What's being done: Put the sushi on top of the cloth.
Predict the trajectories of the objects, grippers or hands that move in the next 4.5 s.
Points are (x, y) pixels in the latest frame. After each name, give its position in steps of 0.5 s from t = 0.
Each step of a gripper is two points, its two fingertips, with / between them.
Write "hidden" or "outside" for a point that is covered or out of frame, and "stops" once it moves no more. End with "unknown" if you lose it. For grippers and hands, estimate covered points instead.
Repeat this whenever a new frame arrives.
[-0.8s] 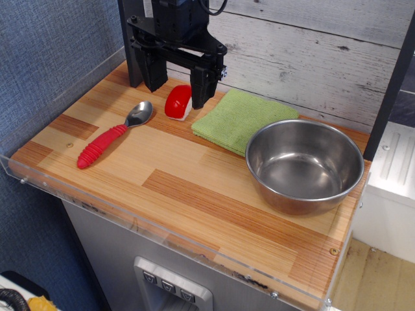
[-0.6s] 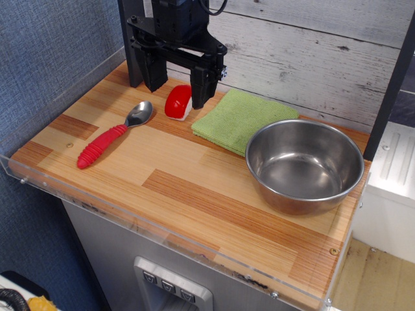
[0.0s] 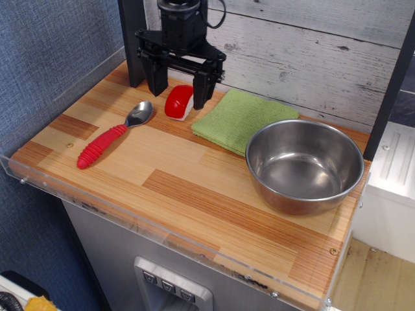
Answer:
red and white sushi: (180, 102) (179, 102) (178, 102) (174, 103) (172, 89) (211, 84) (232, 109) (233, 117) stops
black robot gripper: (159, 93)/(199, 108) (160, 104)/(198, 115) (155, 101)/(192, 109) (153, 102)/(185, 108) (156, 90)/(183, 94) (196, 84)/(222, 90) (217, 107)/(243, 115) (206, 108)/(244, 120) (174, 91)/(216, 102) (158, 100)/(201, 117)

